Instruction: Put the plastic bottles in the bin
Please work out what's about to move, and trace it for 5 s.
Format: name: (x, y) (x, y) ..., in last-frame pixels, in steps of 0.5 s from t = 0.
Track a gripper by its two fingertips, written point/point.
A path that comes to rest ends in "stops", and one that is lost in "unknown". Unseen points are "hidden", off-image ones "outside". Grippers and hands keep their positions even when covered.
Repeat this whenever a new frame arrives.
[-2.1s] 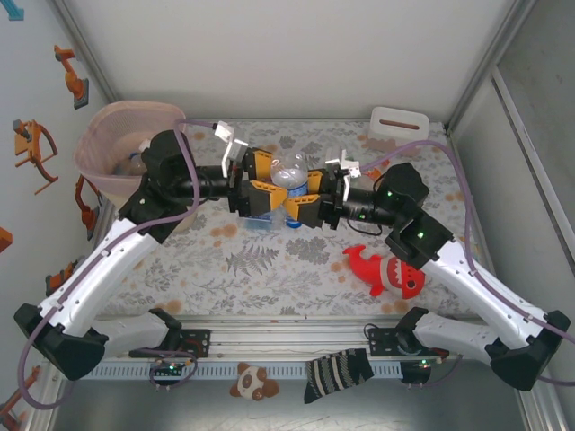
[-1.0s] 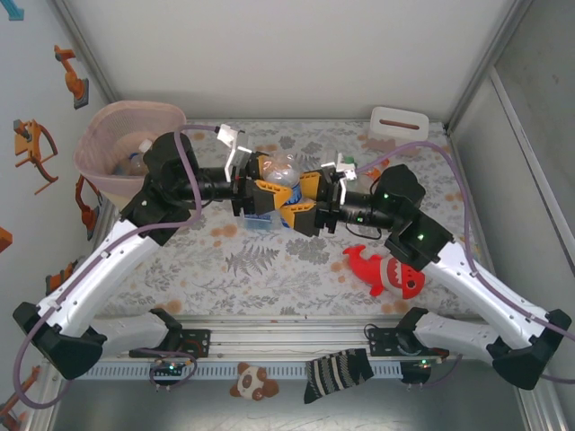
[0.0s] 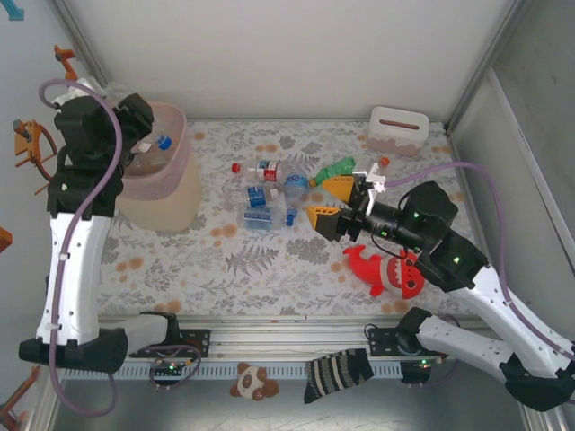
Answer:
clear bottle with blue label and blue cap: (131, 115) (132, 139) (128, 156) (136, 167) (141, 170) stops
robot's left gripper: (121, 112)/(138, 100) (111, 139)/(121, 121) (122, 172)/(128, 155) (134, 185)/(139, 171) (134, 188)/(141, 163) (124, 182)/(130, 153) (119, 162)/(128, 133) (135, 152)/(151, 130) (135, 137)/(153, 125) (140, 137)/(158, 126) (150, 137)/(166, 127)
robot's right gripper: (309, 208)/(323, 186) (309, 207)/(323, 186) (308, 208)/(323, 187) (312, 212)/(327, 191) (316, 211)/(331, 190) (319, 200)/(340, 185) (345, 171)/(369, 171) (366, 171)/(387, 181) (358, 172)/(378, 183) (357, 180)/(374, 191) (361, 184)/(376, 193)

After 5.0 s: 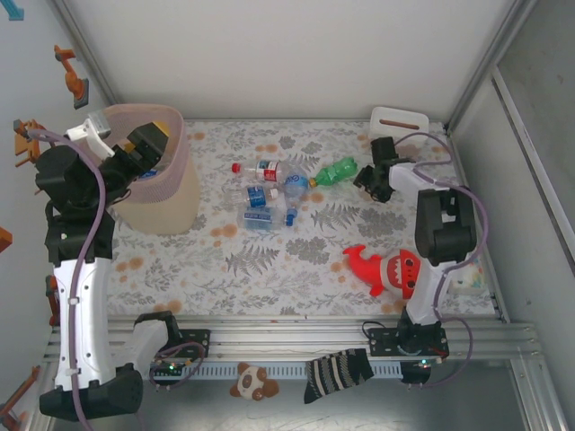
bottle with orange cap and label: (371, 176) (369, 157) (346, 151) (321, 153) (305, 158) (301, 159) (279, 148) (207, 125) (135, 121) (121, 142) (122, 156)
robot's left gripper: (149, 137)/(166, 127) (185, 138)/(199, 131) (236, 135)/(247, 143) (282, 145)/(288, 166) (307, 155)/(310, 177) (308, 159)/(310, 174) (299, 154)/(301, 169) (206, 109)/(217, 113) (128, 117)/(139, 109) (109, 144)/(126, 141) (122, 155)/(139, 157)
robot's right gripper: (361, 184)/(376, 193) (361, 171)/(378, 178) (335, 165)/(348, 160) (310, 184)/(316, 169) (297, 193)/(302, 175) (296, 192)/(301, 173) (298, 199)/(307, 175) (310, 201)/(321, 176) (310, 201)/(322, 177) (308, 202)/(321, 178) (302, 202)/(314, 179)

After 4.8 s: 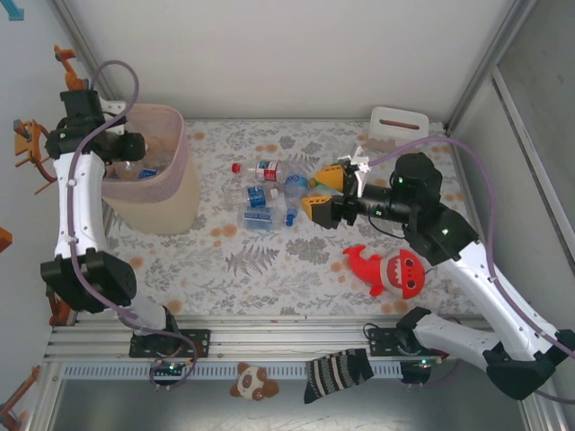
bottle with orange cap and label: (121, 153) (123, 162) (124, 166) (121, 165) (119, 164) hidden hidden (119, 163) stops
robot's left gripper: (120, 146)/(137, 147) (118, 170)/(137, 172) (115, 170)/(143, 173) (120, 157)/(152, 159) (126, 142)/(157, 141) (151, 142)/(175, 140) (169, 164)/(188, 163) (174, 166)/(193, 166) (177, 166)/(195, 167) (179, 167)/(197, 168) (193, 166)/(208, 169)
robot's right gripper: (303, 201)/(315, 179) (301, 203)/(313, 180) (300, 204)/(312, 181) (301, 202)/(314, 180) (309, 188)/(327, 174) (300, 199)/(316, 185) (281, 229)/(288, 210) (267, 228)/(272, 207) (266, 232)/(270, 213) (268, 230)/(270, 216) (271, 224)/(273, 209)

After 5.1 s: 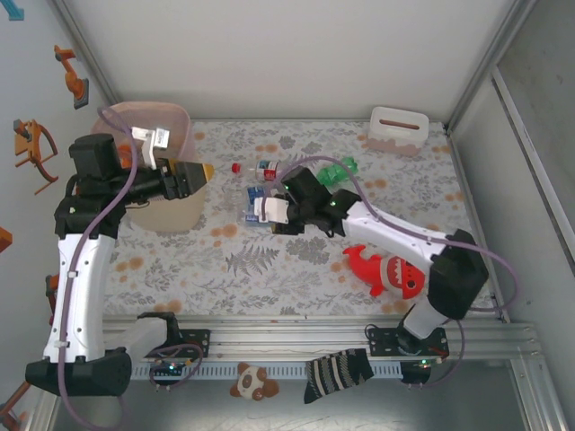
square clear bottle with blue cap: (266, 215) (277, 227) (283, 242) (283, 242) (282, 242) (274, 233) (250, 210) (215, 184) (179, 158) (160, 147) (164, 158)
robot's left gripper: (197, 165)/(212, 170) (231, 188)/(244, 202) (259, 222)/(268, 244) (270, 238)/(275, 262) (272, 245)/(275, 263) (268, 242)/(271, 258) (231, 206)/(239, 218) (178, 139)/(193, 143) (146, 128)/(158, 125) (166, 170)/(177, 165) (162, 164)/(181, 158)
robot's right gripper: (273, 225)/(274, 209) (290, 232)/(285, 217) (291, 241)/(283, 229) (290, 242)/(283, 231) (289, 244)/(281, 232) (294, 251)/(279, 227) (304, 251)/(302, 217) (309, 239)/(328, 201) (305, 237)/(328, 201) (297, 243)/(317, 206) (297, 243)/(317, 206)

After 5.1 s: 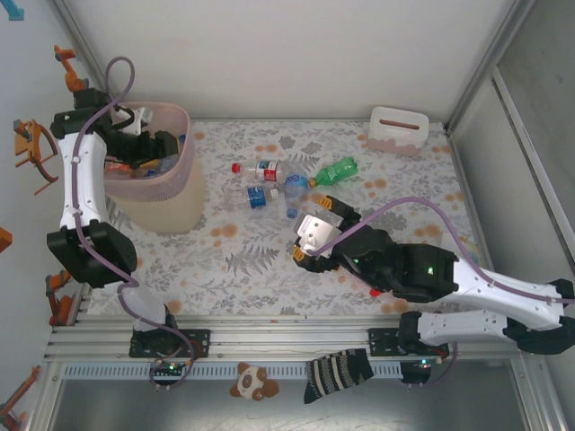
bluish bottle with light blue label: (295, 190) (295, 190) (295, 190) (295, 190) (295, 190) (295, 190) (295, 190) (296, 186) (300, 176) (300, 164) (288, 151)
robot's left gripper: (159, 158)/(179, 152) (165, 149)/(173, 147) (177, 165)/(180, 164) (165, 150)/(170, 148) (154, 137)/(161, 135) (157, 146)/(166, 144) (164, 147)/(173, 145) (168, 147)/(176, 146) (177, 140)/(187, 139) (217, 137)/(229, 139) (264, 142)/(282, 148)
robot's right gripper: (298, 243)/(318, 206) (299, 242)/(320, 205) (299, 242)/(320, 205) (317, 206)/(347, 183) (312, 183)/(338, 179) (290, 202)/(309, 203) (286, 213)/(301, 216) (289, 213)/(298, 214) (298, 207)/(308, 209) (296, 190)/(306, 189) (286, 186)/(295, 182)

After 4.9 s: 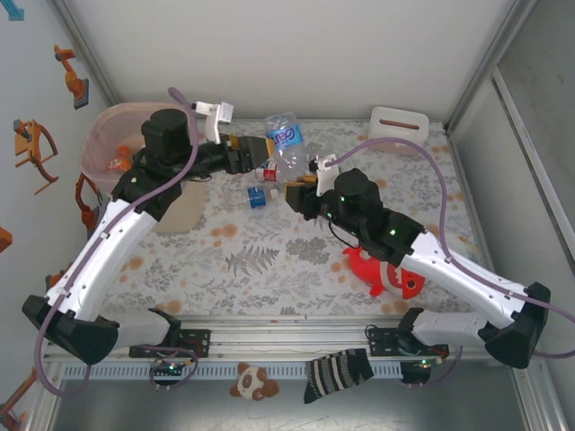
bluish bottle with light blue label: (289, 151) (281, 153) (273, 149) (265, 146) (223, 129) (145, 125) (127, 138) (130, 152) (144, 153) stops
robot's left gripper: (256, 141)/(273, 146) (274, 142)/(292, 147) (279, 139)/(292, 143) (278, 139)/(290, 142) (222, 110)/(236, 113) (131, 104)/(151, 107) (127, 118)/(144, 123) (128, 145)/(145, 149) (141, 159)/(162, 162) (128, 144)/(153, 144) (136, 138)/(150, 137)
robot's right gripper: (287, 185)/(296, 181) (282, 190)/(291, 185) (281, 190)/(290, 186) (275, 193)/(296, 183) (291, 194)/(314, 182) (294, 197)/(318, 185) (291, 200)/(316, 187) (285, 204)/(308, 190) (284, 205)/(308, 190) (289, 197)/(313, 183) (306, 188)/(330, 179)

